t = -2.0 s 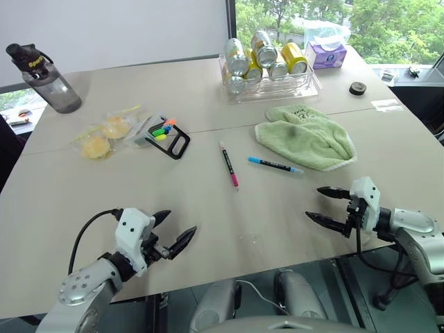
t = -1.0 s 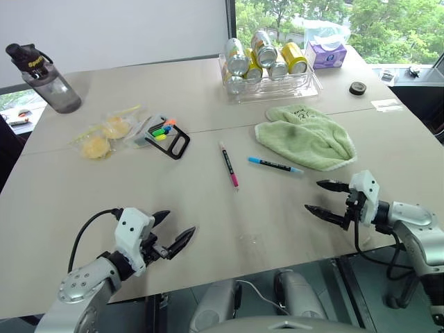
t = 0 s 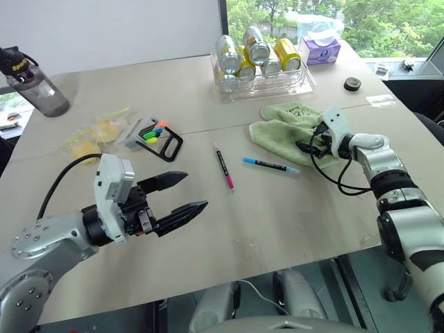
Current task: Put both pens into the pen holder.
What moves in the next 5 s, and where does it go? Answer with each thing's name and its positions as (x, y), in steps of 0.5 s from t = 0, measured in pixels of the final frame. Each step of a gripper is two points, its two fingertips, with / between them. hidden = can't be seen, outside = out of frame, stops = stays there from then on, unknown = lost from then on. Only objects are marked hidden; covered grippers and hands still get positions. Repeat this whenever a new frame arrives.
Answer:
green towel: (301, 135) (305, 133) (364, 149) (377, 162) stops
black pen with blue cap: (274, 164) (274, 164) (274, 164) (274, 164) (274, 164) (258, 153) (243, 142) (230, 155) (225, 150) (209, 141) (189, 131)
left gripper: (188, 174)/(208, 202) (189, 162)/(211, 190) (196, 154)/(215, 182) (196, 161)/(214, 189) (184, 182)/(203, 208) (196, 159)/(207, 171) (207, 136)/(212, 133) (219, 129)/(223, 128) (219, 125)/(223, 126) (209, 116)/(216, 119) (199, 108)/(205, 113)
right gripper: (312, 130)/(296, 144) (310, 137)/(307, 139) (389, 133)/(381, 141) (383, 147)/(364, 161) (288, 155)/(279, 174) (276, 154)/(270, 167) (264, 153)/(261, 160) (254, 166)/(251, 173) (285, 155)/(276, 171) (305, 141)/(296, 162) (304, 130)/(296, 152)

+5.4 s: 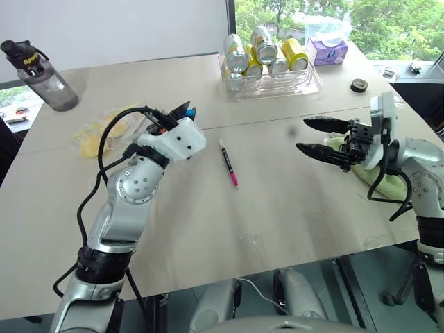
black pen with blue cap: (173, 123) hidden hidden (147, 135) (147, 135) (147, 135) (147, 135) (147, 135) (147, 135) hidden hidden
black pen with pink cap: (226, 164) (226, 164) (226, 164) (226, 164) (225, 164) (225, 164) (230, 162) (220, 152) (210, 142) (196, 128) hidden
left gripper: (190, 101)/(196, 108) (176, 97)/(193, 114) (164, 92)/(191, 119) (203, 120)/(234, 133) (176, 162)/(200, 183) (137, 185)/(163, 207) (153, 162)/(180, 181) (175, 141)/(193, 152) (198, 120)/(206, 123) (197, 101)/(202, 103) (191, 102)/(195, 106)
right gripper: (303, 121)/(296, 144) (305, 121)/(297, 145) (307, 121)/(298, 145) (299, 137)/(290, 162) (252, 156)/(239, 176) (229, 171)/(219, 180) (239, 167)/(237, 171) (242, 160)/(237, 168) (246, 153)/(238, 166) (267, 141)/(258, 154) (278, 128)/(271, 143)

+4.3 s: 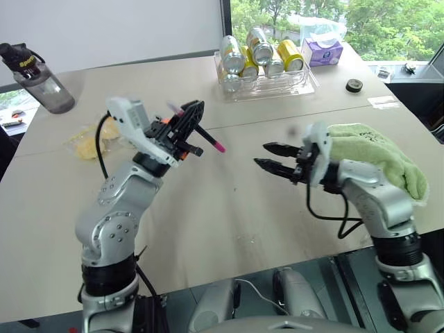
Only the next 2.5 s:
left gripper: (199, 101)/(204, 102) (193, 102)/(198, 105) (187, 103)/(192, 108) (179, 102)/(188, 111) (168, 96)/(186, 115) (157, 91)/(185, 119)
right gripper: (262, 146)/(253, 159) (274, 133)/(266, 148) (285, 121)/(278, 137) (289, 116)/(283, 133) stops

